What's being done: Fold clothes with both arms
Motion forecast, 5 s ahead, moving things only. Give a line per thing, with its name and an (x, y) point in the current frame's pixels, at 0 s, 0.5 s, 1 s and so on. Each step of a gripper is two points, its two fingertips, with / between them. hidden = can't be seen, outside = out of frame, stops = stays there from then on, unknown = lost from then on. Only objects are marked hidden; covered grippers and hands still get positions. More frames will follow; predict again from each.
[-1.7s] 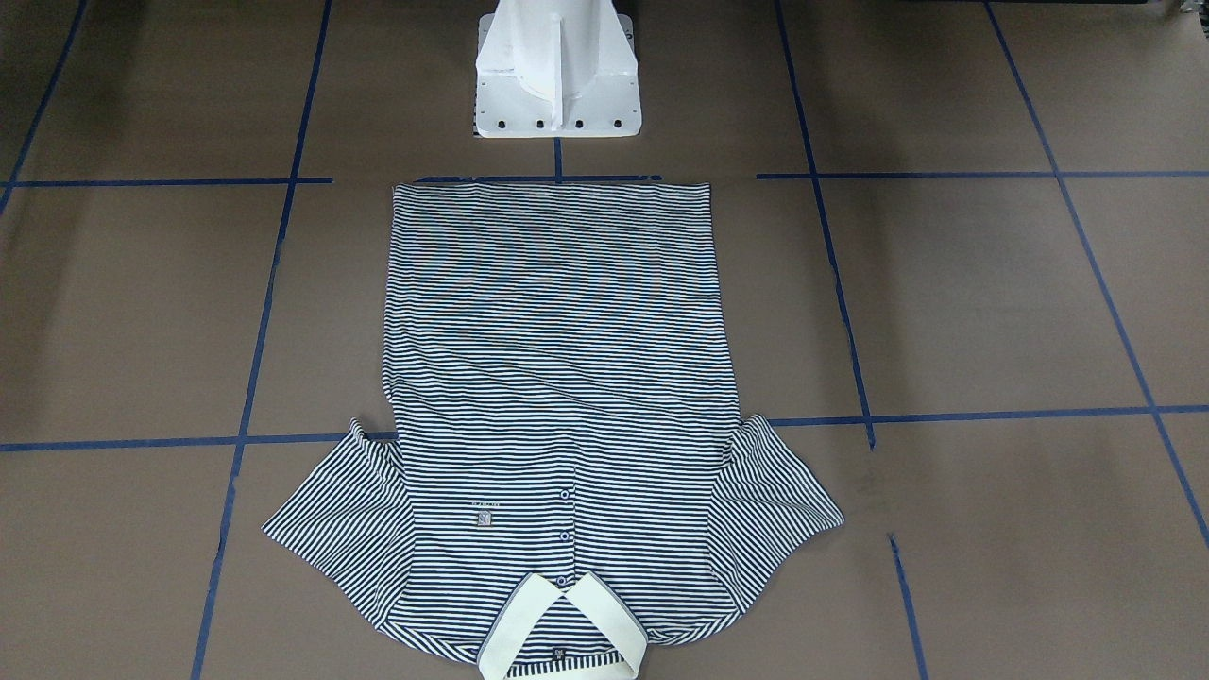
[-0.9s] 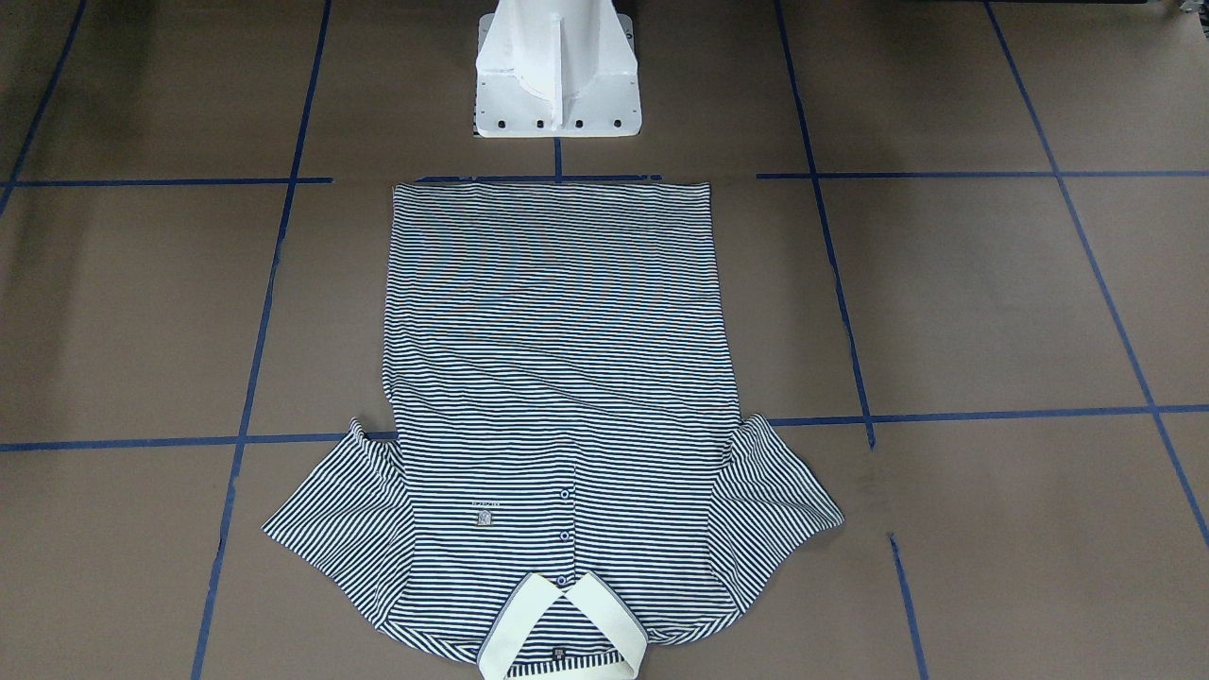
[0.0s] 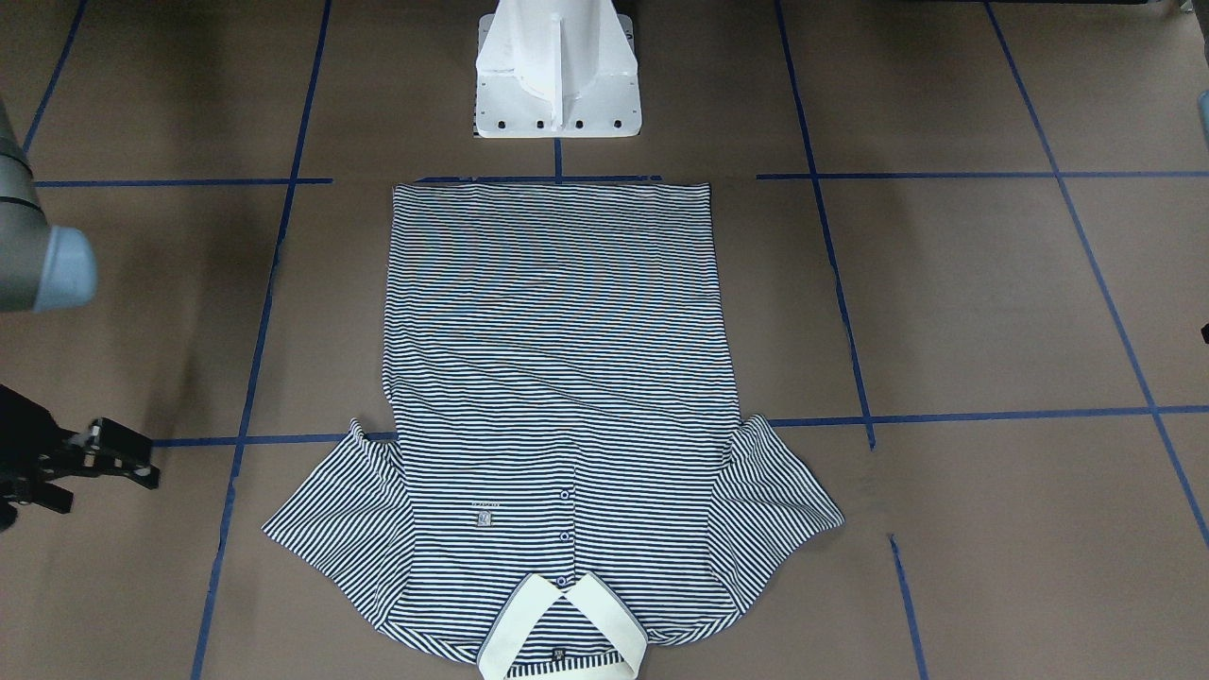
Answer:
robot's right gripper: (145, 479)/(64, 502) (279, 518)/(202, 535) (302, 507)/(231, 523) (302, 509)/(242, 521) (291, 521)/(283, 523) (295, 524)/(293, 525) (302, 526)/(262, 537) (305, 522)/(249, 537) (297, 525)/(266, 533) (296, 531)/(290, 533) (326, 528)/(323, 529)

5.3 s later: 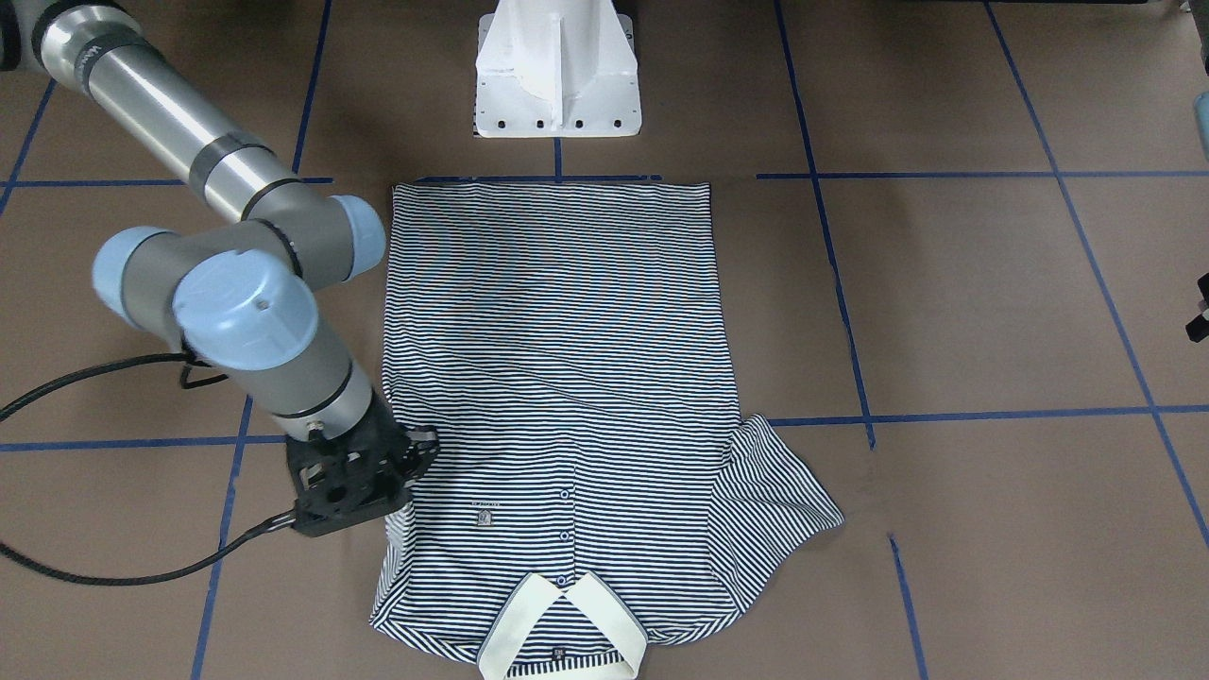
robot's right gripper: (404, 499)/(401, 500) (487, 506)/(484, 507) (506, 529)/(456, 538) (466, 512)/(384, 529) (411, 487)/(335, 498) (425, 481)/(375, 488) (427, 496)/(389, 502) (416, 498)/(409, 499) (437, 481)/(435, 481) (472, 433)/(469, 434) (486, 406)/(453, 417)

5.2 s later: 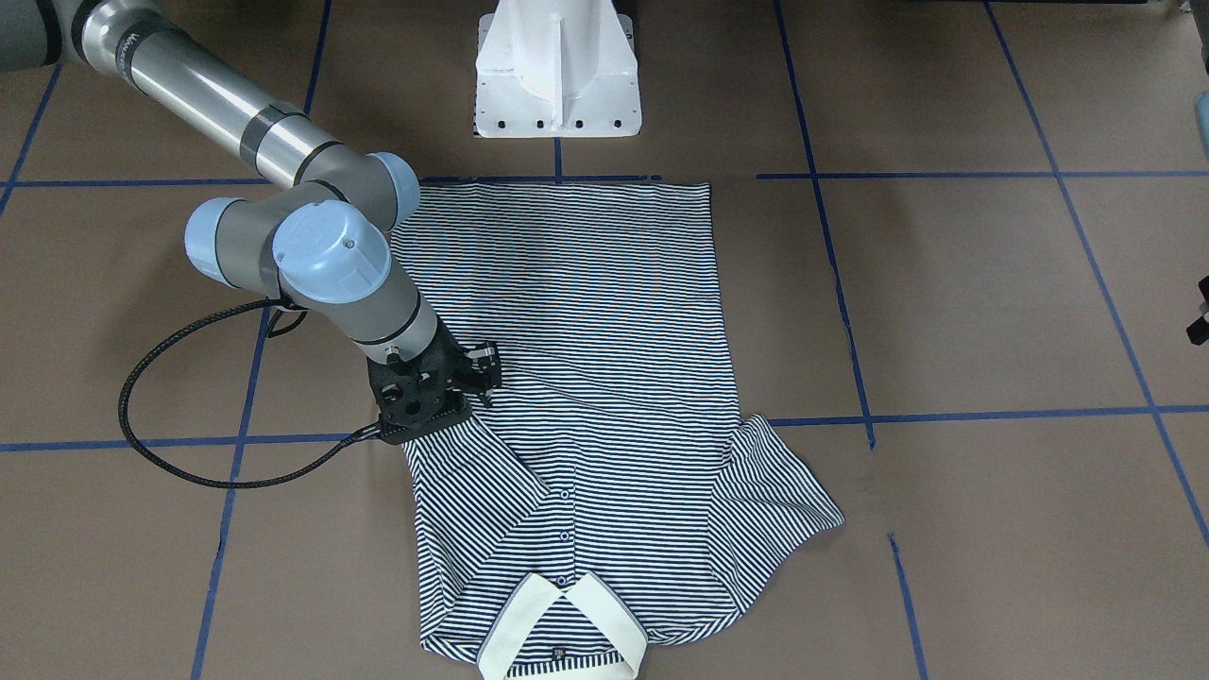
robot's left gripper: outside/(1200, 345) (1195, 404)/(1110, 385) (1023, 484)/(947, 483) (871, 511)/(802, 515) (859, 519)/(791, 523) (862, 524)/(799, 527) (849, 528)/(810, 530) (828, 530)/(823, 530) (784, 497)/(782, 498) (676, 545)/(674, 545) (643, 548)/(624, 552)
robot's right gripper: (494, 400)/(445, 418) (450, 411)/(374, 425) (335, 378)/(243, 389) (259, 351)/(165, 367) (268, 353)/(174, 366) (284, 350)/(192, 361) (307, 353)/(218, 363) (313, 353)/(226, 364) (319, 355)/(233, 366) (329, 350)/(243, 361) (336, 349)/(251, 358)

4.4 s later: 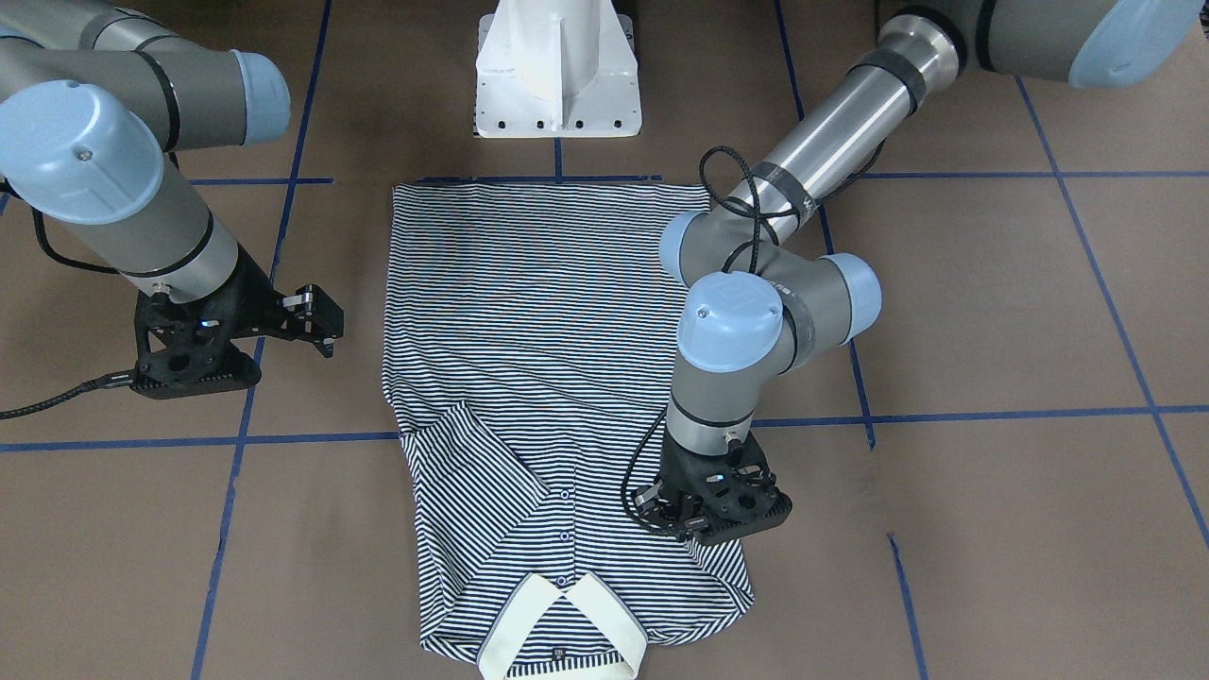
robot's left gripper: (685, 537)/(682, 538) (644, 550)/(630, 552) (674, 505)/(612, 509) (768, 387)/(694, 381) (808, 335)/(733, 327) (809, 335)/(734, 327) (807, 335)/(732, 327) (803, 334)/(728, 326) (800, 332)/(725, 323) (800, 327)/(727, 321) (763, 238)/(703, 246)
robot's right gripper: (327, 351)/(241, 362) (335, 349)/(250, 358) (356, 341)/(274, 349) (392, 278)/(322, 277) (435, 200)/(374, 194) (442, 196)/(384, 189) (434, 205)/(377, 197) (426, 206)/(384, 200) (414, 203)/(399, 200) (414, 199)/(412, 199) (418, 197)/(416, 197)

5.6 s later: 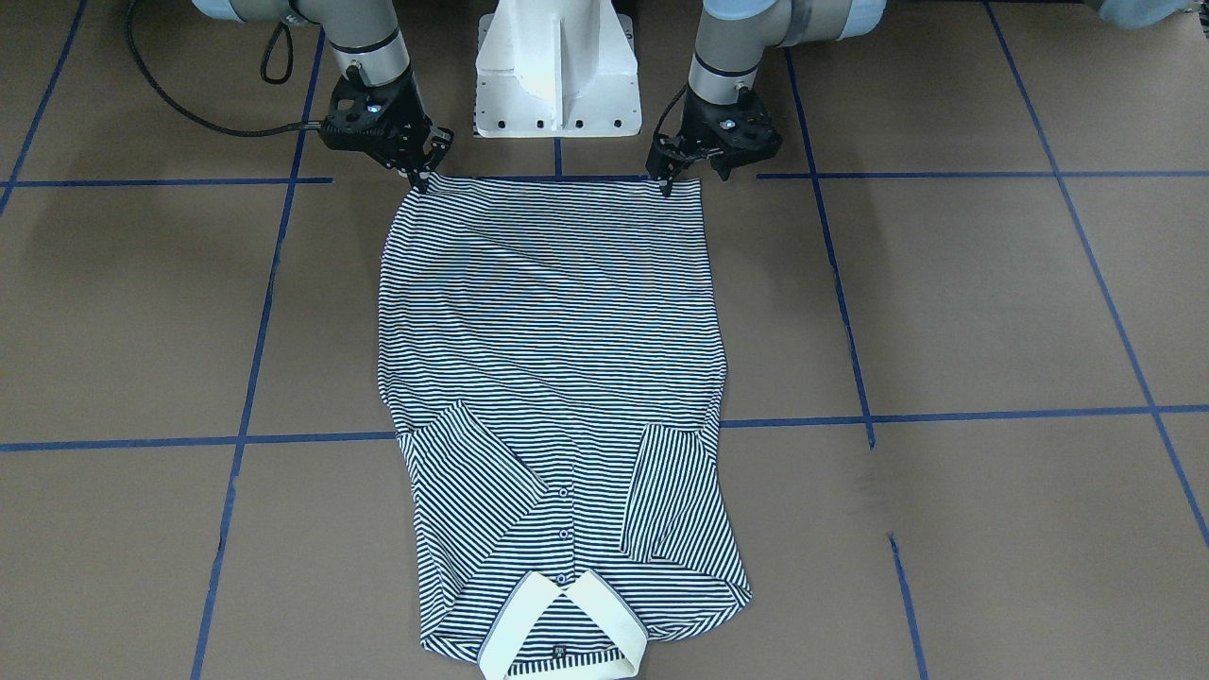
striped polo shirt: (559, 417) (559, 417) (559, 417) (559, 417) (561, 409) (559, 379) (558, 350) (561, 346) (570, 379) (580, 412) (582, 429)
robot's left gripper: (712, 180)/(659, 195) (711, 185)/(663, 200) (709, 190)/(670, 202) (707, 194)/(674, 205) (684, 195)/(683, 196) (678, 171)/(677, 172) (672, 110)/(670, 110) (669, 92)/(668, 92) (723, 169)/(722, 169) (774, 296)/(773, 296) (786, 401)/(784, 402)
robot's right gripper: (425, 191)/(423, 191) (424, 193)/(422, 193) (424, 192)/(422, 192) (423, 193)/(421, 193) (422, 193)/(421, 193) (425, 173)/(424, 173) (408, 123)/(406, 123) (412, 116)/(410, 116) (402, 234)/(400, 235) (396, 392)/(394, 392) (416, 480)/(413, 481)

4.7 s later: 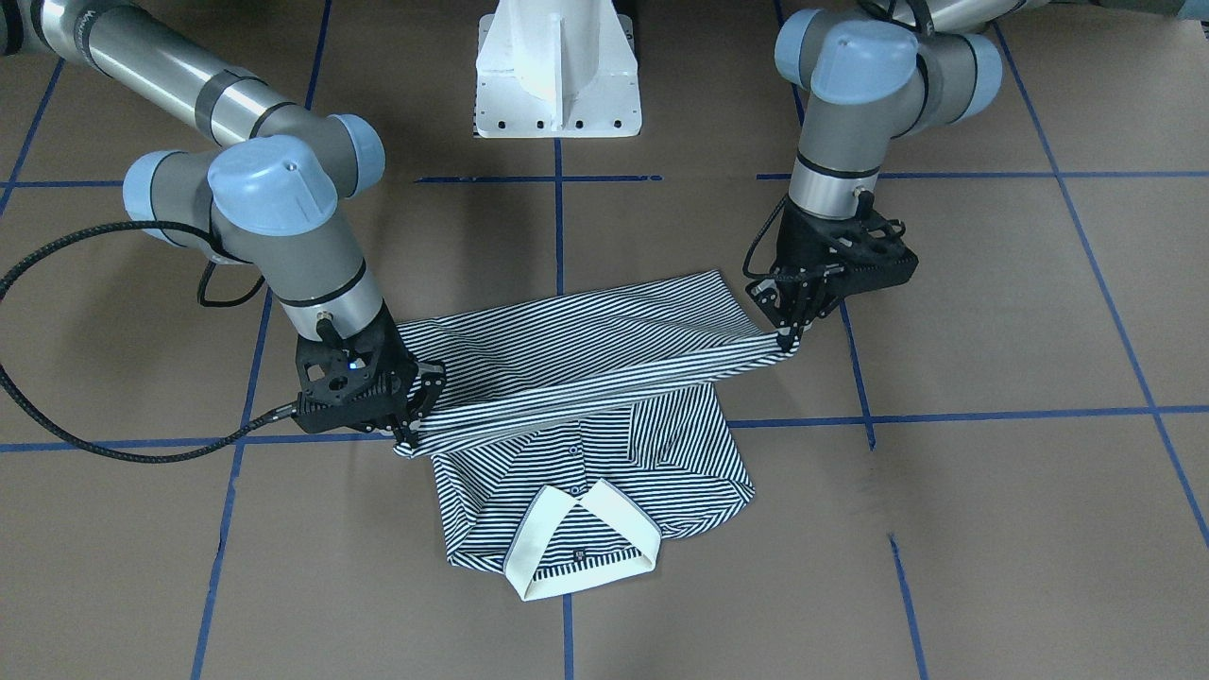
robot's left gripper: (786, 349)/(784, 349) (789, 433)/(788, 433) (793, 454)/(791, 454) (786, 455)/(785, 456) (783, 455)/(779, 456) (802, 444)/(756, 458) (806, 435)/(744, 453) (799, 430)/(735, 446) stops
robot's right gripper: (412, 442)/(409, 442) (412, 506)/(410, 506) (417, 530)/(415, 530) (414, 544)/(411, 544) (423, 542)/(420, 543) (430, 535)/(405, 541) (438, 479)/(368, 499) (421, 405)/(354, 424) (444, 378)/(380, 389) (434, 370)/(371, 381) (425, 371)/(384, 377)

